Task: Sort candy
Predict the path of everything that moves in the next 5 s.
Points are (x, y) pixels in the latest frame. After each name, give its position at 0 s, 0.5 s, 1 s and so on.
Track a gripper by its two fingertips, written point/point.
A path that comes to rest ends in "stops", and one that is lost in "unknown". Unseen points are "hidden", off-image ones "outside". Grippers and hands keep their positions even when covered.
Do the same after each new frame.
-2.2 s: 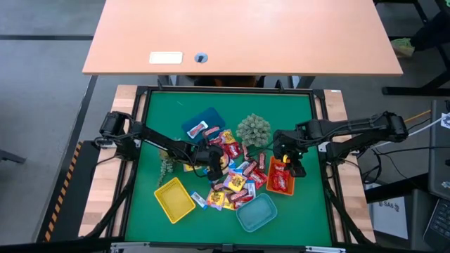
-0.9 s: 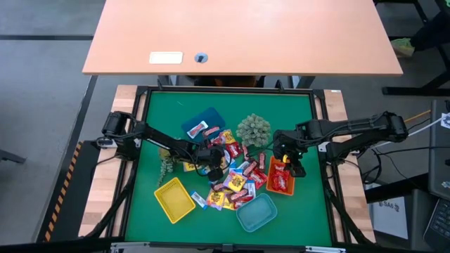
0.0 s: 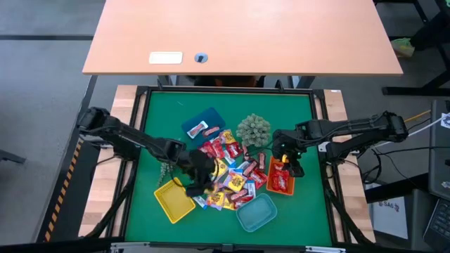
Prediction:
brown candy bar: (250, 168) (250, 168) (250, 168) (250, 168) (250, 168) (249, 169) (249, 169) (249, 169) (247, 167) (234, 152) (220, 138)
robot's left gripper: (212, 189)/(212, 191) (182, 210)/(182, 213) (175, 200)/(177, 204) (180, 195)/(182, 202) (181, 195)/(184, 202) stops
robot's right gripper: (282, 171)/(279, 162) (275, 170)/(273, 162) (267, 170)/(265, 161) (253, 169)/(250, 161) (252, 167)/(248, 159) (254, 171)/(250, 164) (254, 171)/(250, 164) (254, 170)/(251, 166) (253, 169)/(252, 166) (233, 157)/(232, 154) (215, 134)/(214, 130)

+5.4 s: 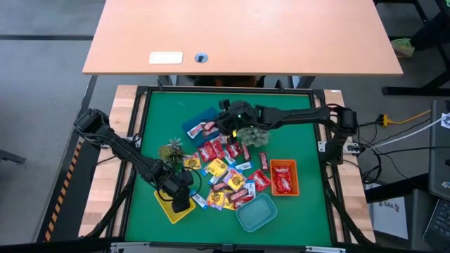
yellow candy packet: (217, 168) (217, 168) (217, 168) (217, 168) (217, 168) (218, 168) (219, 168) (222, 171) (217, 177) (194, 188) (180, 201)
brown candy bar: (209, 126) (204, 130) (200, 131) stops
robot's left gripper: (183, 192)/(186, 199) (184, 193)/(187, 200) (195, 192)/(197, 199) (210, 180)/(211, 188) (214, 172)/(212, 181) (214, 167)/(212, 175) (215, 167)/(214, 171) (219, 171)/(219, 172) (224, 178)/(224, 178) (188, 206)/(188, 206) (170, 207)/(170, 207)
robot's right gripper: (212, 125)/(211, 121) (211, 126)/(210, 117) (213, 125)/(212, 114) (232, 139)/(229, 126) (252, 153)/(248, 140) stops

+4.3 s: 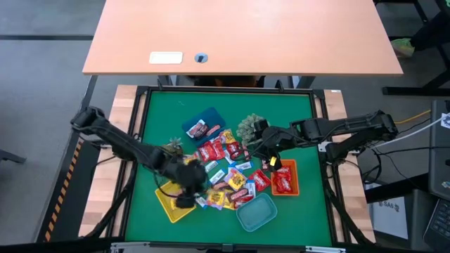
yellow candy packet: (204, 180) (180, 200) (180, 202) stops
brown candy bar: (219, 186) (219, 186) (219, 186) (219, 186) (219, 186) (219, 186) (219, 186) (219, 186) (220, 186) (221, 183) (222, 170)
robot's left gripper: (204, 194)/(204, 194) (171, 210)/(171, 210) (167, 202)/(168, 203) (174, 195)/(177, 202) (207, 177)/(210, 184) (218, 175)/(221, 182) (220, 177)/(224, 184) (220, 183)/(223, 190) (220, 184)/(222, 188) (222, 184)/(223, 188) (222, 174)/(224, 178)

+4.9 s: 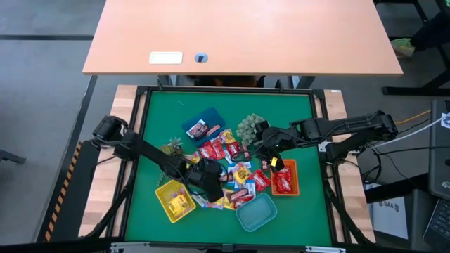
brown candy bar: (222, 175) (219, 150) (214, 129) hidden hidden hidden (205, 133) stops
robot's left gripper: (223, 178)/(224, 182) (217, 151)/(219, 154) (212, 127)/(215, 130) (206, 122)/(209, 126) (206, 122)/(211, 127) (211, 136)/(215, 141) (212, 152)/(214, 159) (211, 161)/(212, 167) stops
robot's right gripper: (255, 157)/(251, 144) (256, 161)/(251, 149) (257, 161)/(251, 149) (257, 161)/(251, 149) (257, 170)/(250, 158) (247, 175)/(240, 165) (244, 174)/(239, 164) (243, 170)/(238, 160) (243, 171)/(239, 161) (243, 169)/(239, 160) (248, 166)/(243, 157)

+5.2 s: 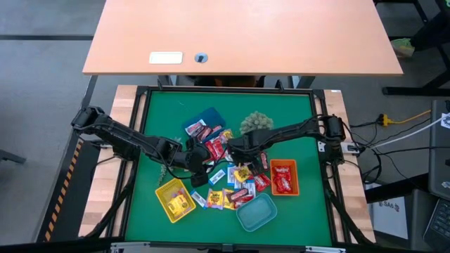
robot's right gripper: (250, 166)/(245, 156) (249, 164)/(245, 155) (249, 165)/(245, 155) (248, 163)/(246, 158) (249, 163)/(247, 158) (252, 161)/(250, 157) (254, 165)/(252, 160) (261, 193)/(258, 188) (263, 217)/(259, 212) (261, 216)/(256, 209) (262, 215)/(256, 205)

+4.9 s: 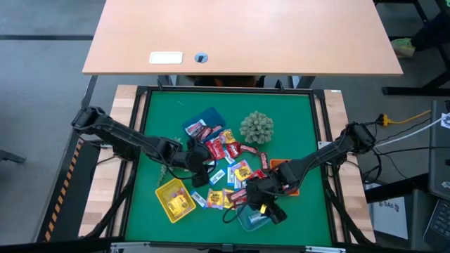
robot's left gripper: (213, 160)/(214, 167) (214, 161)/(216, 167) (212, 161)/(215, 166) (210, 163)/(213, 168) (210, 164)/(213, 169) (211, 166)/(213, 169) (217, 171)/(218, 174) (218, 172)/(220, 175) (219, 174)/(221, 177) (221, 174)/(222, 177) (224, 168)/(226, 170)
robot's right gripper: (261, 216)/(255, 206) (271, 206)/(265, 196) (274, 204)/(267, 194) (275, 203)/(268, 194) (275, 203)/(269, 193) (277, 199)/(270, 189) stops

